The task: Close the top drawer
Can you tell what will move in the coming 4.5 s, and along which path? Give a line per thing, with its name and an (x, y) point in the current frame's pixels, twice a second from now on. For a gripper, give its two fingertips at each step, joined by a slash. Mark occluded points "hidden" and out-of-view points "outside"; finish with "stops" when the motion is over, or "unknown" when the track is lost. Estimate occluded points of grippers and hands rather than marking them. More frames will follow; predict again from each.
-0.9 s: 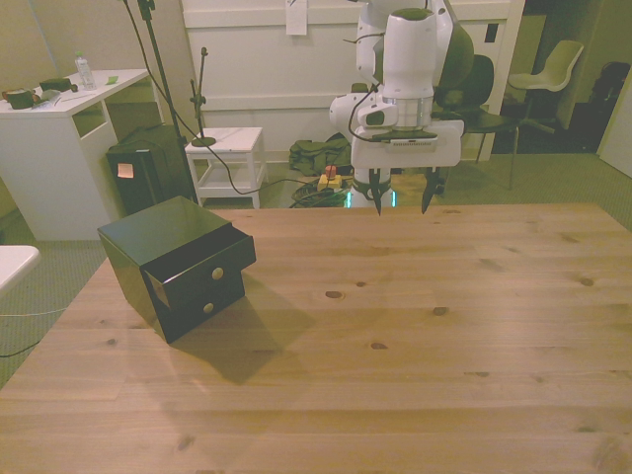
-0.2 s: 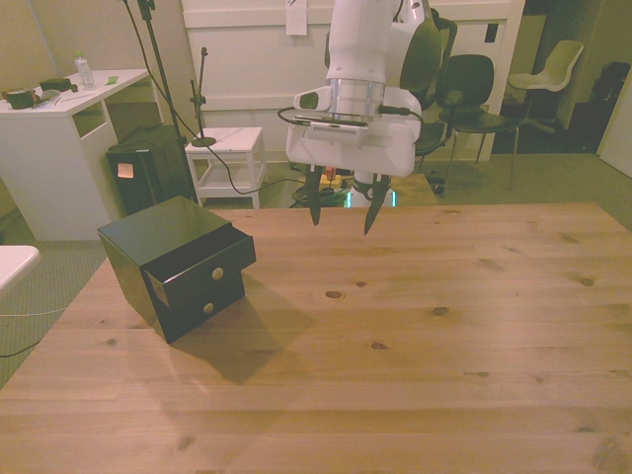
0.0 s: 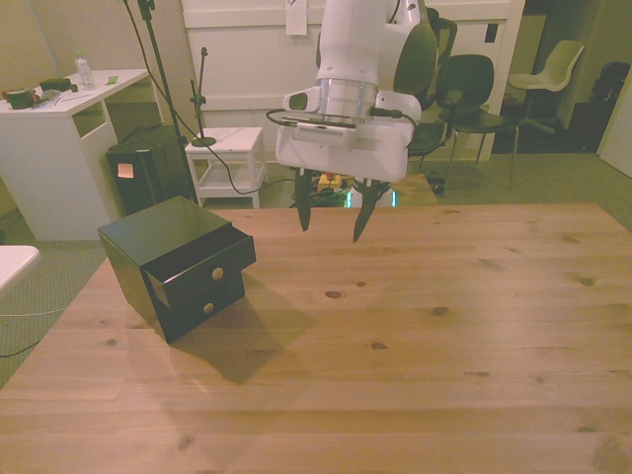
black drawer with gold knob: (188, 256) (188, 256) (188, 256) (188, 256) (188, 256) (188, 256) (180, 249) (178, 246) (177, 244) (171, 242)
gripper: (307, 227)/(352, 238) (266, 270)/(309, 290) (251, 262)/(286, 283) (241, 252)/(269, 272) (232, 253)/(243, 264) (232, 252)/(233, 253) (226, 242)/(226, 242) (236, 232)/(236, 232) (226, 230)/(226, 230) (197, 246)/(197, 246)

